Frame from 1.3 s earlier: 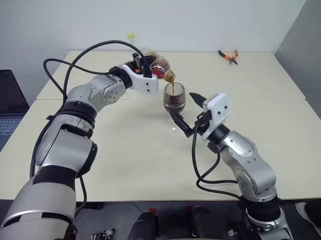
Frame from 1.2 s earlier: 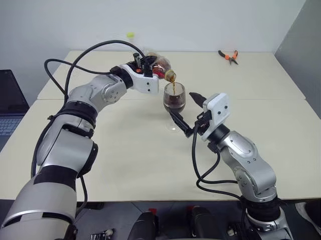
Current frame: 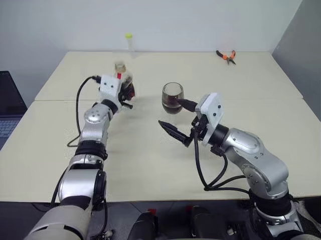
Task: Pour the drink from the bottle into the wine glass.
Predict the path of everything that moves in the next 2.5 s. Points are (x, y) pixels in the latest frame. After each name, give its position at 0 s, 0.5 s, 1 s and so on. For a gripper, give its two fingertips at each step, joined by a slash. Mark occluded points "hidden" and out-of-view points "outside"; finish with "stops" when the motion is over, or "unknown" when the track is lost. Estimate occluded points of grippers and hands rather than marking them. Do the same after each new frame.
clear plastic bottle of dark drink: (125, 84) (120, 95) (120, 99) stops
left gripper: (116, 82)/(130, 83) (111, 93)/(126, 94) (110, 102)/(128, 103) (103, 109)/(128, 111) (94, 112)/(119, 114) (92, 113)/(117, 115)
right gripper: (159, 121)/(177, 101) (159, 122)/(176, 102) (159, 121)/(176, 102) (173, 121)/(191, 106) (202, 122)/(222, 114) (215, 122)/(236, 118)

